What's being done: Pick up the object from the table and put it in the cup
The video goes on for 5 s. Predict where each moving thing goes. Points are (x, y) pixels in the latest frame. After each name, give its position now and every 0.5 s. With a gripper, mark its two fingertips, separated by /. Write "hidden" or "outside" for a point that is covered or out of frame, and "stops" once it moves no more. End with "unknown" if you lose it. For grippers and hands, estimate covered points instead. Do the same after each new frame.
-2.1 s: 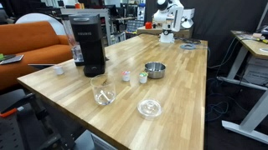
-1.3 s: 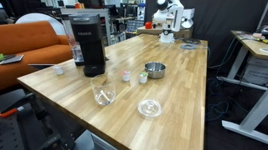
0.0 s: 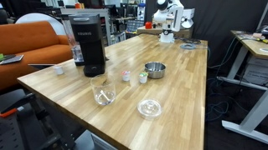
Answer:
gripper: outside outside outside (118, 15)/(102, 17) (119, 15)/(103, 16) (123, 20)/(107, 20) (126, 38)/(113, 34) (127, 41)/(115, 37) (127, 42)/(115, 37) (129, 53)/(118, 48) (132, 68)/(123, 60)

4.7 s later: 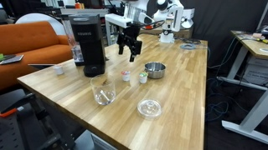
white coffee pod with red lid: (126, 76) (126, 76) (126, 76) (126, 76) (126, 76) (125, 74) (127, 67) (124, 63) (120, 58) (109, 57) (102, 61)
gripper: (131, 61)/(121, 55) (132, 71)/(123, 64) (129, 78)/(120, 70) (129, 78)/(120, 71) (127, 77)/(122, 73) (127, 75)/(123, 72) (129, 67)/(125, 64) (130, 61)/(125, 58) (123, 58)/(118, 55) (110, 56)/(107, 52) (100, 61)/(99, 56)

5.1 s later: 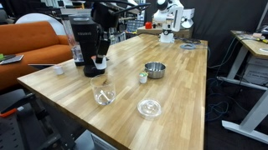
white coffee pod with red lid: (100, 63) (104, 68) (107, 71) (107, 73) (103, 76) (101, 78) (105, 78) (107, 80) (108, 87) (109, 92) (109, 92)
gripper: (99, 63)/(98, 58) (104, 69)/(103, 64) (106, 72)/(105, 67) (106, 74)/(105, 68) (101, 77)/(101, 71) (99, 80)/(99, 74) (103, 79)/(103, 74) (106, 81)/(105, 76) (107, 83)/(107, 77) (107, 84)/(106, 73) (109, 82)/(107, 69)

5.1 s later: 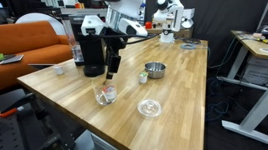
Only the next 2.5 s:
gripper: (109, 78)/(107, 66) (105, 63)/(100, 52) (98, 51)/(89, 44) (93, 42)/(81, 37) stops

